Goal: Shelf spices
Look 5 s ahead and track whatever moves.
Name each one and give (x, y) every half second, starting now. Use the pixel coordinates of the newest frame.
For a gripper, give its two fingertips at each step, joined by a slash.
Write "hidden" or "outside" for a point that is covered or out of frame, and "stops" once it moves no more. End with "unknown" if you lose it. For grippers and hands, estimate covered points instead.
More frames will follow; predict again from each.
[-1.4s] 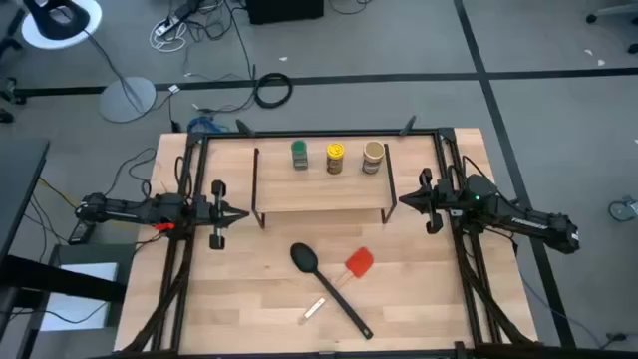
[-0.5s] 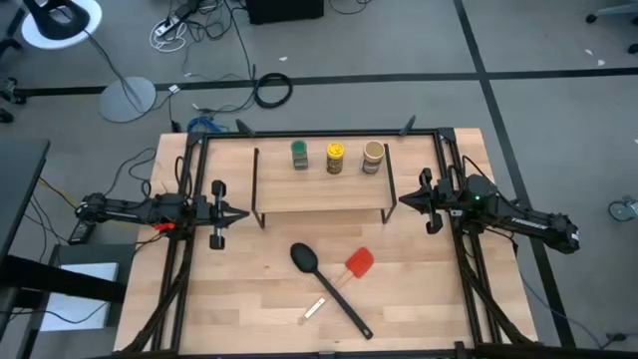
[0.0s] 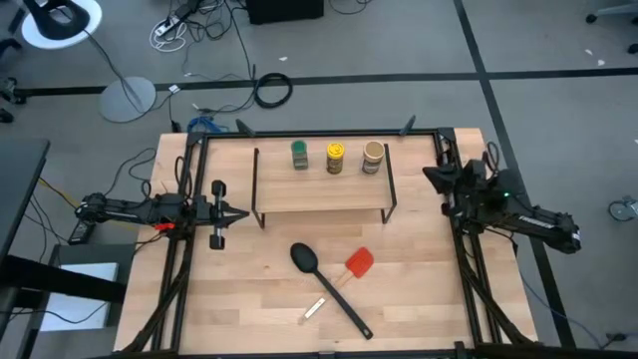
robot's left gripper: (249, 215)/(249, 215) (249, 215)/(249, 215) (248, 211)/(248, 211) (244, 208)/(244, 208) (219, 192)/(219, 192) (224, 172)/(224, 172) (238, 163)/(238, 168) (242, 160)/(243, 175) (243, 161)/(245, 177) (245, 163)/(246, 178) (248, 165)/(249, 180)
robot's right gripper: (423, 168)/(423, 168) (412, 138)/(412, 137) (389, 110)/(389, 109) (373, 118)/(374, 116) (368, 129)/(372, 111) (375, 143)/(380, 120) (373, 152)/(377, 130) (370, 158)/(374, 136) (368, 157)/(371, 134) (371, 158)/(376, 136) (367, 165)/(372, 140)

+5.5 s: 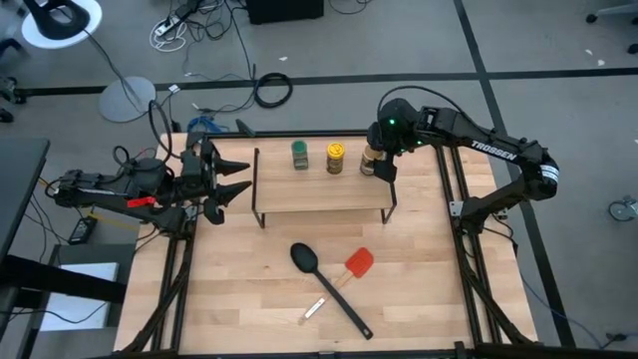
tan-lidded spice jar: (371, 160) (372, 174) (374, 188) (377, 216) (387, 244) (392, 246) stops
robot's left gripper: (250, 166)/(252, 181) (254, 168)/(255, 183) (254, 168)/(255, 182) (260, 176)/(260, 190) (268, 184)/(268, 198) stops
robot's right gripper: (366, 165)/(369, 143) (367, 164)/(370, 146) (371, 165)/(373, 145) (374, 226)/(374, 205) (384, 251)/(390, 233) (386, 252)/(394, 234) (384, 254)/(393, 233) (374, 252)/(379, 227) (354, 192)/(360, 164) (345, 162)/(350, 138) (333, 161)/(337, 139)

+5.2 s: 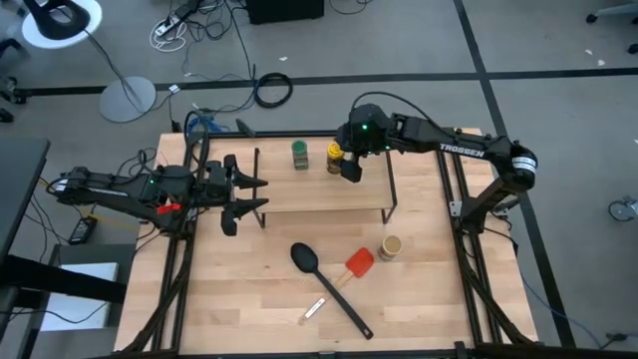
yellow-lidded spice jar: (335, 158) (335, 158) (341, 165) (334, 229) hidden hidden hidden (331, 250) stops
robot's left gripper: (268, 184)/(268, 199) (268, 184)/(268, 199) (268, 184)/(268, 199) (268, 184)/(268, 199) (268, 184)/(268, 199) (268, 186)/(268, 200) (266, 173)/(269, 188) (269, 143)/(280, 167) (288, 132)/(298, 156) (297, 137)/(304, 158) (305, 151)/(309, 165)
robot's right gripper: (330, 163)/(334, 141) (330, 160)/(333, 146) (337, 168)/(339, 153) (329, 235)/(331, 218) (321, 249)/(326, 235) (320, 253)/(329, 234) (321, 245)/(330, 223) (343, 216)/(351, 189) (360, 206)/(366, 174) stops

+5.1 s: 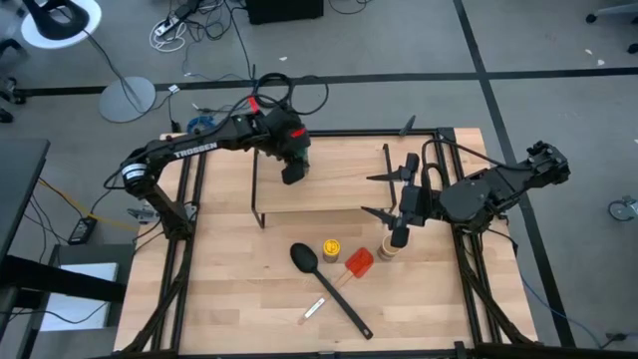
green-lidded spice jar: (300, 157) (287, 164) (271, 177) (270, 205) (268, 234) (267, 256) stops
robot's left gripper: (306, 153)/(308, 165) (307, 153)/(308, 163) (274, 172)/(273, 185) (279, 228)/(279, 241) (278, 257)/(279, 269) (273, 250)/(275, 261) (273, 245)/(276, 262) (277, 246)/(280, 264) (283, 238)/(286, 258) (316, 230)/(315, 253) (327, 233)/(327, 256)

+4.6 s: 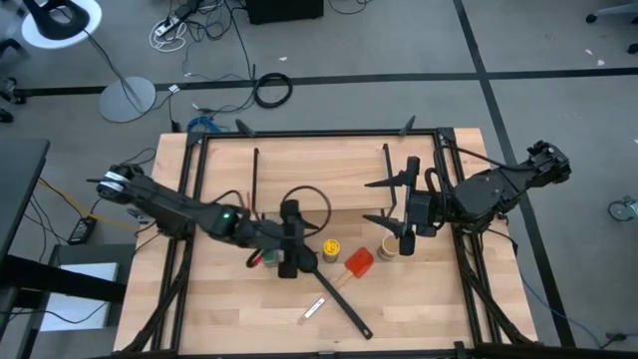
yellow-lidded spice jar: (331, 250) (331, 250) (331, 250) (331, 250) (332, 250) (337, 222) (338, 185) (327, 160) stops
robot's left gripper: (319, 229)/(319, 252) (327, 233)/(327, 257) (332, 238)/(332, 260) (334, 238)/(335, 259) (337, 243)/(338, 256) (349, 234)/(349, 250) (339, 170)/(342, 187) (329, 146)/(331, 159) (329, 147)/(332, 159) (331, 134)/(336, 155) (293, 112)/(298, 137)
robot's right gripper: (363, 215)/(365, 186) (363, 215)/(365, 186) (363, 215)/(365, 186) (363, 215)/(365, 186) (363, 215)/(365, 186) (363, 215)/(365, 186) (364, 218)/(366, 188) (367, 225)/(368, 195) (367, 224)/(368, 194) (367, 224)/(368, 194) (378, 233)/(379, 205)

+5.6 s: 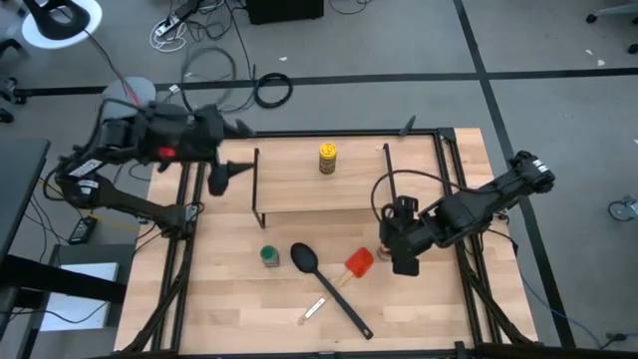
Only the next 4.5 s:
tan-lidded spice jar: (390, 248) (390, 248) (390, 248) hidden hidden (382, 251) (364, 228) (351, 202) (345, 186) (341, 177)
robot's left gripper: (252, 137)/(257, 164) (260, 208)/(259, 232) (261, 219)/(260, 244) stops
robot's right gripper: (387, 252)/(388, 225) (379, 249)/(379, 223) (395, 259)/(396, 234) (393, 259)/(396, 235) (389, 258)/(393, 237) (387, 260)/(389, 242) (370, 245)/(368, 225) (366, 188)/(370, 170) (358, 184)/(361, 166) (356, 180)/(359, 159)

